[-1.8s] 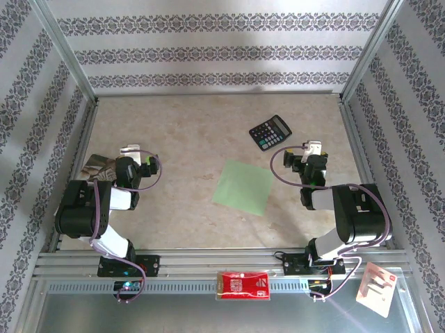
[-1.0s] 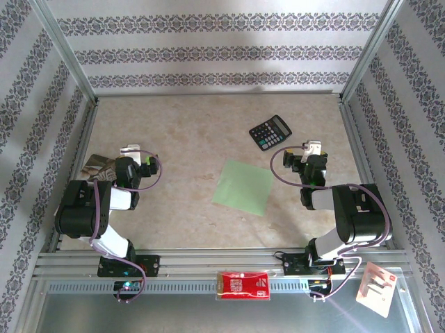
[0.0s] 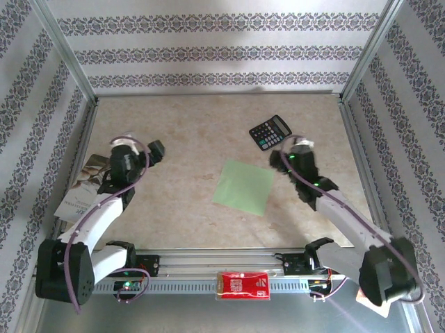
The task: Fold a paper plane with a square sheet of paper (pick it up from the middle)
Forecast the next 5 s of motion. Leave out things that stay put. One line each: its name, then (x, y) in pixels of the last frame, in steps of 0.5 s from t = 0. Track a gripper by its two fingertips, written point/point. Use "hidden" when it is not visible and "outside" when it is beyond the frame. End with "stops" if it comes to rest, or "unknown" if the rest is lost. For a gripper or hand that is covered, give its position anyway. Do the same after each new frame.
green square paper sheet: (243, 187) (231, 188) (220, 188) (215, 187) (215, 187) (215, 187) (215, 187) (216, 187) (235, 184) (240, 185) (231, 191)
robot's left gripper: (137, 150)/(158, 143) (166, 169)/(188, 165) (161, 173)/(185, 168) (193, 178)/(217, 181) (204, 179)/(227, 186) (206, 183)/(229, 190) (206, 183)/(228, 189) (208, 184)/(226, 189) (234, 188)/(240, 188) (238, 182)/(242, 180) (225, 191)/(231, 190)
robot's right gripper: (277, 153)/(294, 158) (250, 193)/(260, 194) (220, 194)/(230, 196) (260, 156)/(280, 164) (274, 167)/(295, 175) (275, 168)/(296, 175) (275, 168)/(295, 176) (275, 168)/(295, 176) (274, 168)/(294, 176) (262, 171)/(279, 177) (249, 176)/(263, 179)

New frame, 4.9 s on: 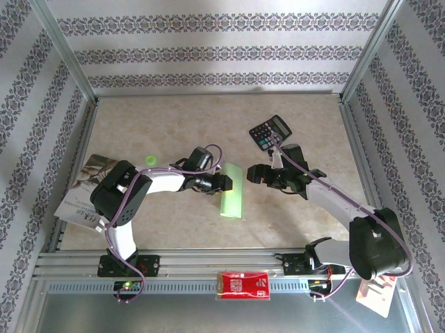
robot's right gripper: (248, 175)/(262, 179) (251, 175)/(264, 178) (251, 176)/(264, 178) (252, 176)/(264, 178) (252, 176)/(263, 178) (252, 176)/(263, 179) (252, 177)/(262, 179) (244, 186)/(245, 187) (237, 191)/(237, 191) stops

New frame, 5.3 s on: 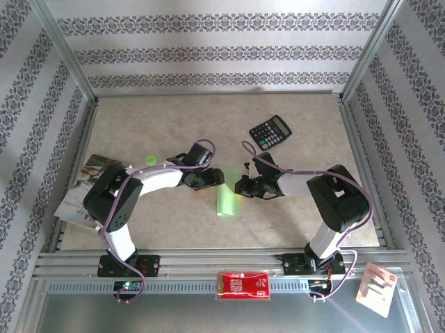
robot's left gripper: (209, 185)/(222, 182) (227, 184)/(231, 183) (219, 189)/(223, 188) (221, 196)/(225, 195) (222, 202)/(227, 201) (219, 208)/(223, 207) (216, 212)/(219, 210) (222, 178)/(225, 176) (216, 176)/(220, 174) (217, 173)/(220, 172) (218, 168)/(222, 167)

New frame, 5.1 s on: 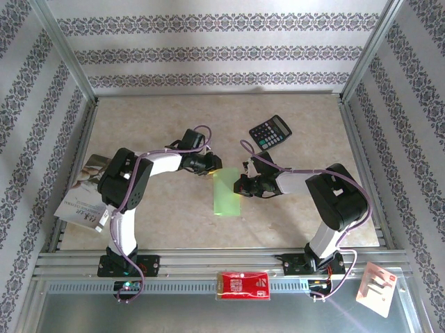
robot's left gripper: (218, 169)/(221, 168) (213, 169)/(217, 168) (219, 196)/(222, 195) (215, 205)/(219, 204) (218, 201)/(221, 200) (220, 199)/(222, 199) (217, 202)/(219, 201) (216, 204)/(216, 204) (215, 208)/(215, 208) stops
robot's right gripper: (235, 191)/(235, 191) (235, 191)/(235, 191) (235, 191)/(235, 191) (235, 191)/(235, 191) (235, 191)/(235, 191) (235, 191)/(235, 191) (235, 191)/(235, 191) (236, 192)/(237, 192) (222, 185)/(222, 185) (213, 193)/(213, 193) (213, 193)/(213, 194)

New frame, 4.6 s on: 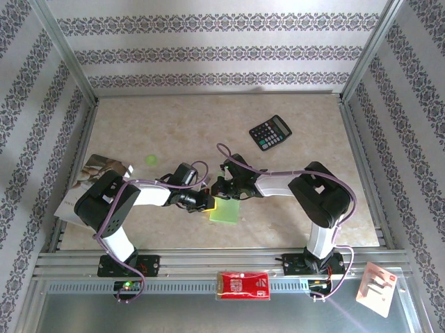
robot's left gripper: (215, 208)/(215, 208) (215, 209)/(215, 209) (215, 209)/(215, 209) (215, 209)/(215, 209) (215, 209)/(215, 209) (214, 209)/(214, 209) (212, 209)/(213, 209) (214, 191)/(214, 190) (216, 194)/(216, 194) (217, 201)/(217, 201) (216, 213)/(216, 213)
robot's right gripper: (212, 194)/(212, 194) (213, 193)/(213, 193) (213, 181)/(213, 181) (214, 177)/(214, 177) (229, 155)/(229, 155) (214, 177)/(214, 177) stops

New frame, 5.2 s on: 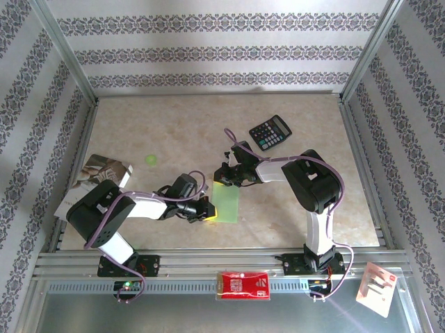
robot's left gripper: (216, 216)/(216, 216) (215, 220)/(216, 219) (212, 193)/(214, 192) (218, 192)/(218, 192) stops
robot's right gripper: (215, 180)/(215, 180) (214, 180)/(214, 180) (220, 173)/(221, 173) (244, 188)/(249, 189) (236, 207)/(242, 209) (236, 209)/(242, 211) (235, 210)/(241, 211) (234, 209)/(240, 210) (236, 209)/(242, 211) (233, 209)/(240, 211) (229, 205)/(236, 206)

